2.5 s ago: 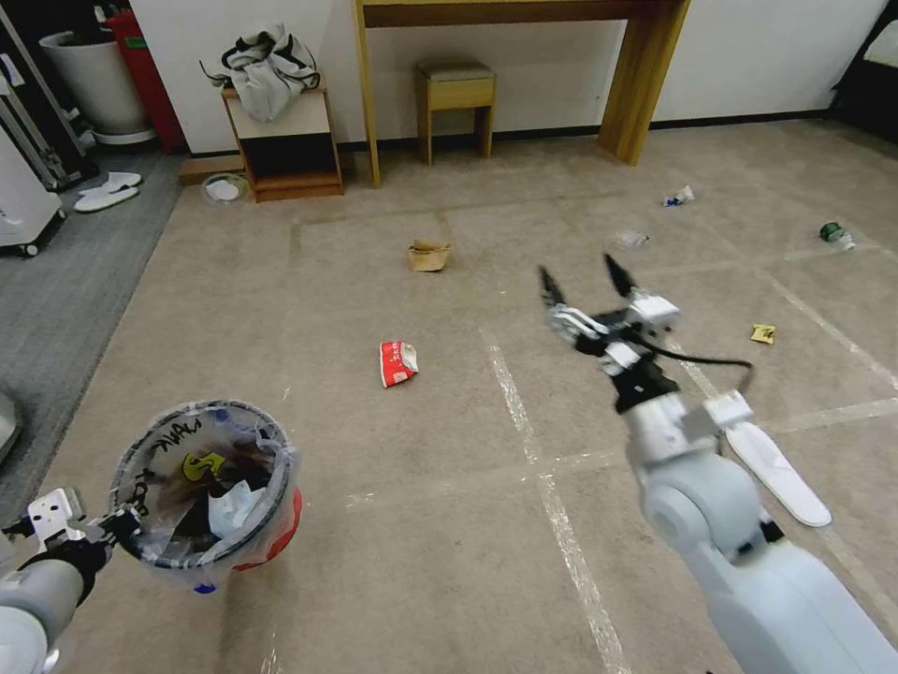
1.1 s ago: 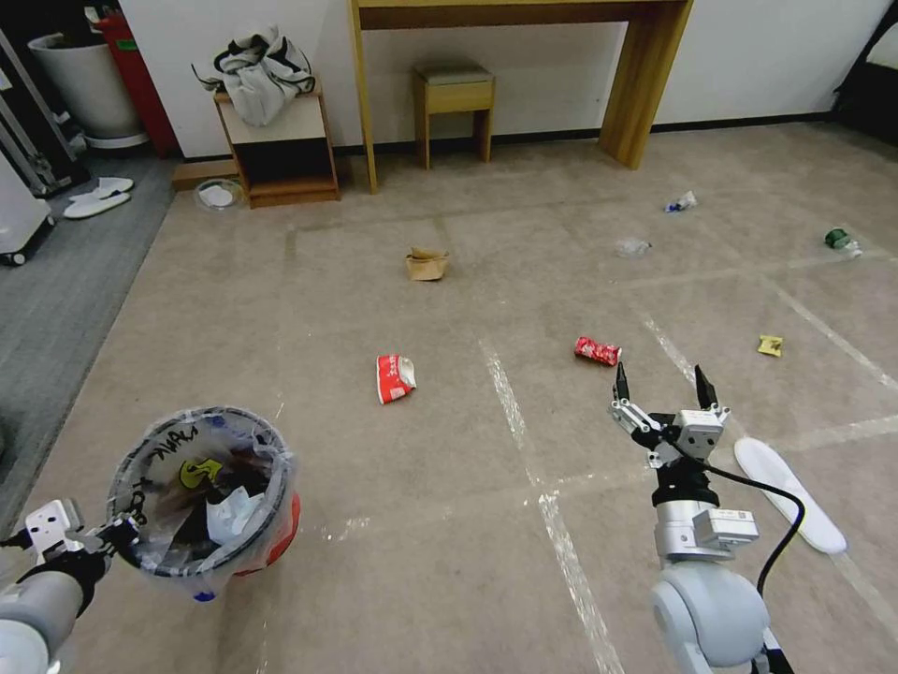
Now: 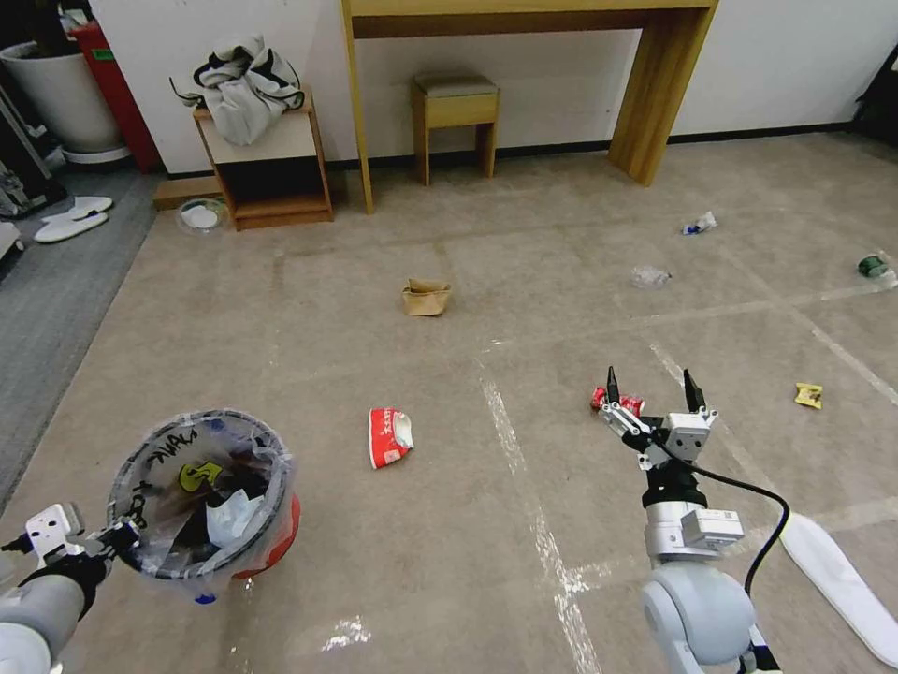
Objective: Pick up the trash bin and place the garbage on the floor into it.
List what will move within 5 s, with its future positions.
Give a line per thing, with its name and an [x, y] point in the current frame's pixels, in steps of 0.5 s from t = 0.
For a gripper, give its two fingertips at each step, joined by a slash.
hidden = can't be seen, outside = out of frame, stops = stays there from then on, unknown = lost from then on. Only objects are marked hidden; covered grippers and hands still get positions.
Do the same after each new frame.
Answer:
crushed red paper cup: [389, 437] [388, 466] [384, 500] [383, 521] [383, 521] [384, 521] [389, 519] [398, 516] [406, 514] stops
robot's right gripper: [688, 374]/[613, 370] [688, 374]/[612, 370] [685, 374]/[610, 370] [677, 373]/[603, 370] [676, 372]/[602, 369] [671, 370]/[598, 367] [666, 371]/[594, 368] [664, 372]/[593, 369] [659, 376]/[589, 374] [661, 374]/[591, 372] [643, 359]/[573, 362]

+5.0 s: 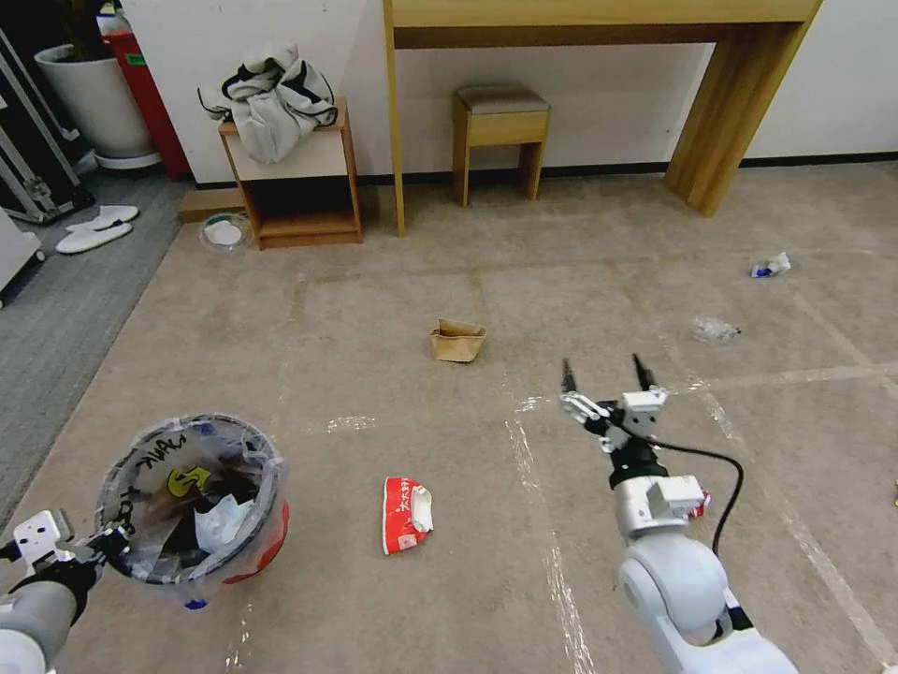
trash bin with plastic liner: [192, 507] [188, 512] [184, 516] [181, 519] stops
robot's left gripper: [126, 517]/[126, 517] [130, 517]/[131, 517] [121, 527]/[121, 527] [111, 536]/[112, 536] stops
robot's right gripper: [643, 359]/[573, 362] [546, 367]/[486, 378] [458, 422]/[403, 429] [425, 454]/[372, 462] [448, 469]/[400, 475] [439, 487]/[393, 495] [432, 496]/[386, 506] [429, 499]/[387, 508] [424, 502]/[398, 507] [420, 504]/[404, 508] [416, 509]/[416, 509]

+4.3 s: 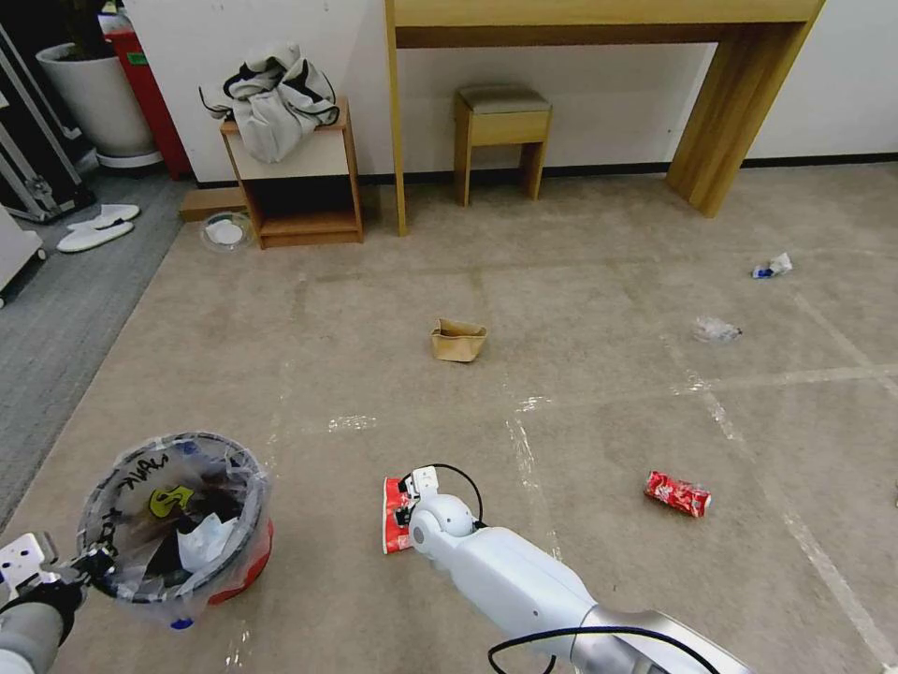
trash bin with plastic liner: [177, 525] [178, 525] [180, 525] [186, 523] [208, 510] [221, 492] [224, 485] [226, 481] [225, 483] [224, 486] [224, 490]
crushed red paper cup: [406, 514] [407, 514] [417, 503] [433, 466] [445, 390] [344, 337] [243, 397] [201, 437] [228, 459] [230, 478] [236, 493]
robot's left gripper: [108, 539]/[108, 539] [110, 539]/[110, 538] [112, 539]/[113, 538] [115, 537]/[116, 537] [144, 523]/[144, 523] [157, 496]/[158, 496] [160, 488]/[161, 488] stops
robot's right gripper: [423, 503]/[401, 508] [417, 507]/[410, 509] [421, 508]/[421, 508] [439, 459]/[439, 459] [464, 377]/[464, 377] [362, 317]/[361, 317] [181, 390]/[180, 390] [223, 419]/[223, 420] [247, 440]/[247, 440] [251, 458]/[251, 458] [252, 462]/[244, 468]

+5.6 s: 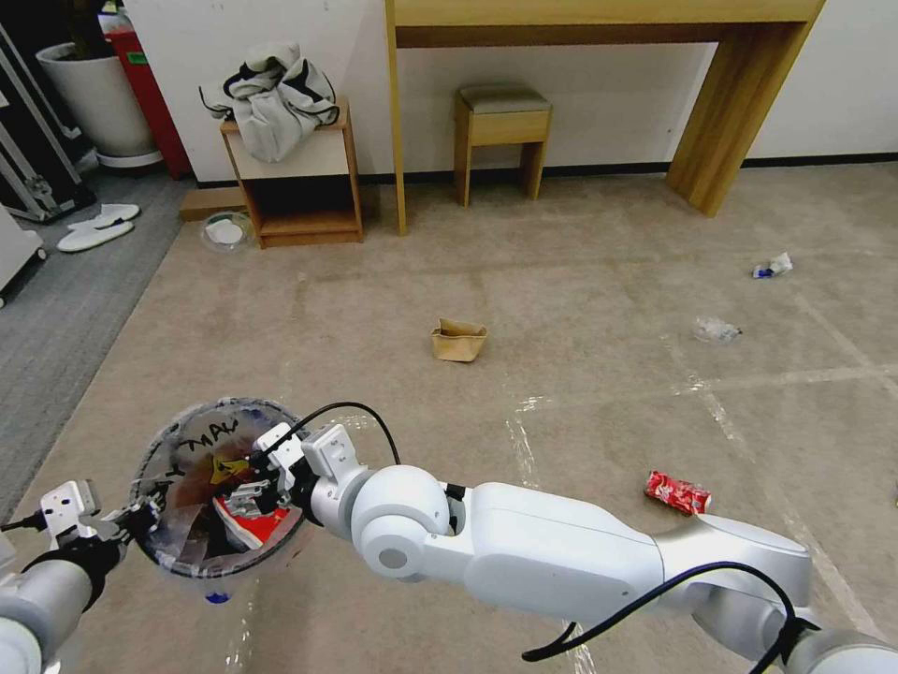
trash bin with plastic liner: [224, 496] [221, 495] [217, 494] [217, 493] [217, 494] [219, 500] [216, 504] [215, 504] stops
crushed red paper cup: [253, 517] [250, 516] [247, 515] [246, 515] [244, 515] [246, 521] [243, 525] [241, 525] stops
robot's left gripper: [160, 488]/[161, 487] [152, 492]/[152, 492] [153, 494]/[154, 494] [151, 492]/[152, 491] [149, 494]/[150, 493] [152, 498]/[152, 498] [148, 506]/[149, 506] stops
robot's right gripper: [275, 448]/[224, 484] [263, 402]/[190, 442] [256, 399]/[179, 439] [313, 286]/[241, 302] [508, 208]/[447, 217] [732, 235]/[653, 239] [758, 301]/[674, 300] [744, 326]/[663, 322] [738, 332]/[659, 326] [736, 333]/[657, 328] [730, 337]/[652, 332]

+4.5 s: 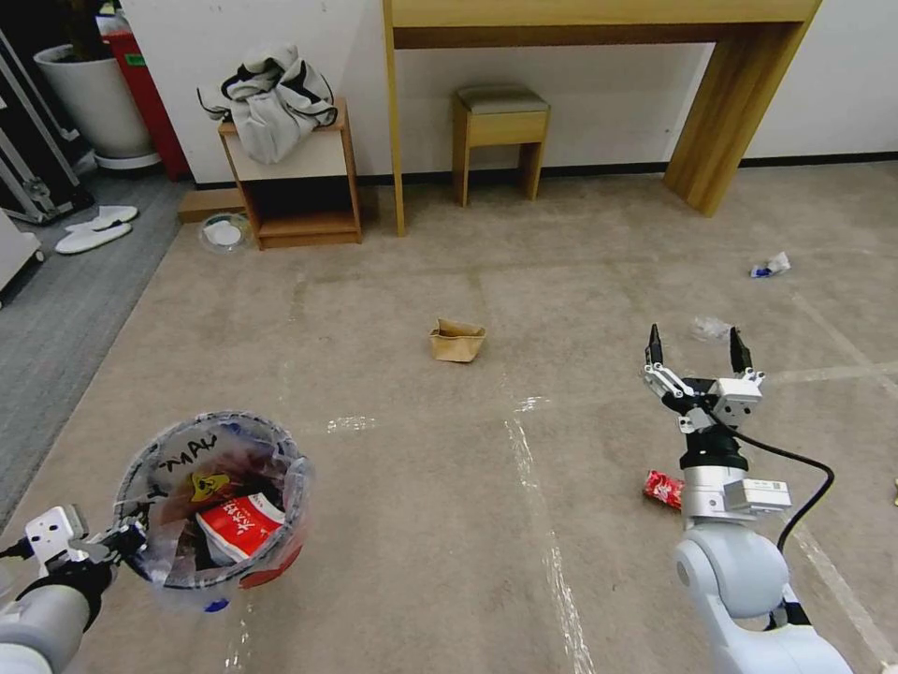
trash bin with plastic liner: [212, 507] [209, 507] [208, 508] [206, 510] [204, 511] [199, 511] [195, 511] [194, 511] [195, 510] [193, 511] [183, 516]
crushed red paper cup: [239, 528] [236, 528] [235, 529] [234, 531] [232, 532] [226, 533] [221, 534] [221, 533] [222, 532] [221, 532] [209, 538]
robot's left gripper: [144, 509]/[144, 509] [141, 509]/[142, 509] [137, 512]/[137, 512] [136, 513]/[137, 513] [135, 513]/[136, 513] [133, 513]/[133, 513] [123, 517]/[123, 517] [120, 518]/[121, 518] [123, 518]/[124, 517] [123, 515]/[124, 515] [110, 524]/[110, 523]
robot's right gripper: [736, 333]/[657, 328] [730, 337]/[652, 332] [722, 338]/[646, 334] [719, 337]/[643, 333] [716, 336]/[641, 332] [713, 337]/[639, 334] [713, 336]/[639, 332] [712, 337]/[639, 334] [712, 339]/[639, 336] [707, 341]/[633, 338] [703, 338]/[629, 337]

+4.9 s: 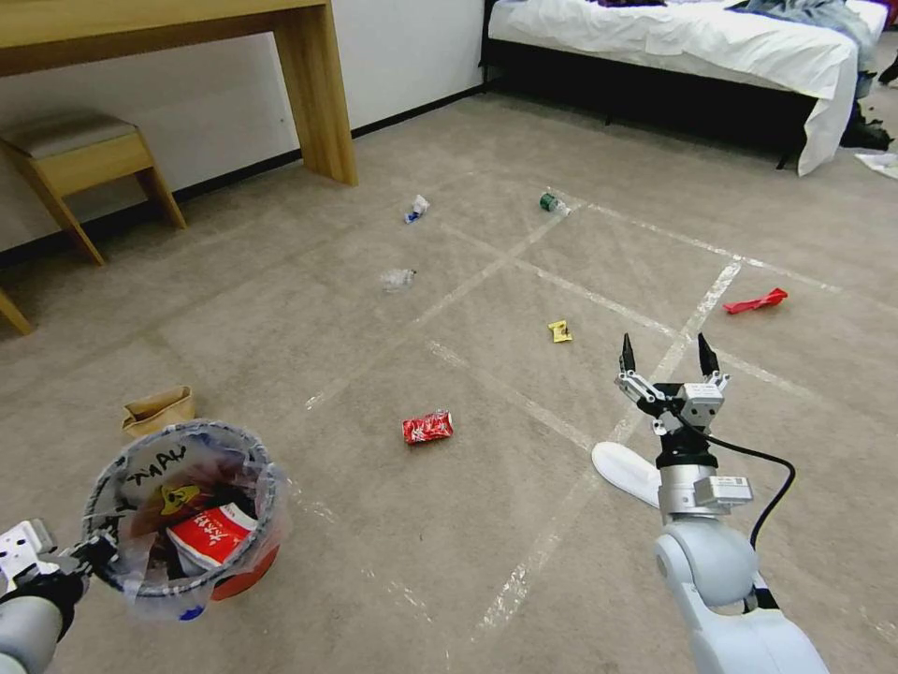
robot's left gripper: [113, 522]/[114, 522] [98, 527]/[99, 527] [100, 528]/[101, 527] [102, 527]/[103, 527] [105, 526]/[105, 525] [106, 526]/[106, 525] [105, 528]/[105, 528] [107, 527]/[107, 527] [109, 525]/[110, 524] [101, 537]/[101, 537] [98, 541]/[99, 541]
robot's right gripper: [703, 339]/[629, 337] [695, 339]/[622, 339] [694, 343]/[621, 343] [696, 345]/[622, 345] [696, 344]/[623, 344] [695, 344]/[622, 344] [693, 340]/[620, 340] [675, 337]/[604, 341] [565, 376]/[510, 382] [470, 449]/[422, 458] [477, 452]/[437, 478]

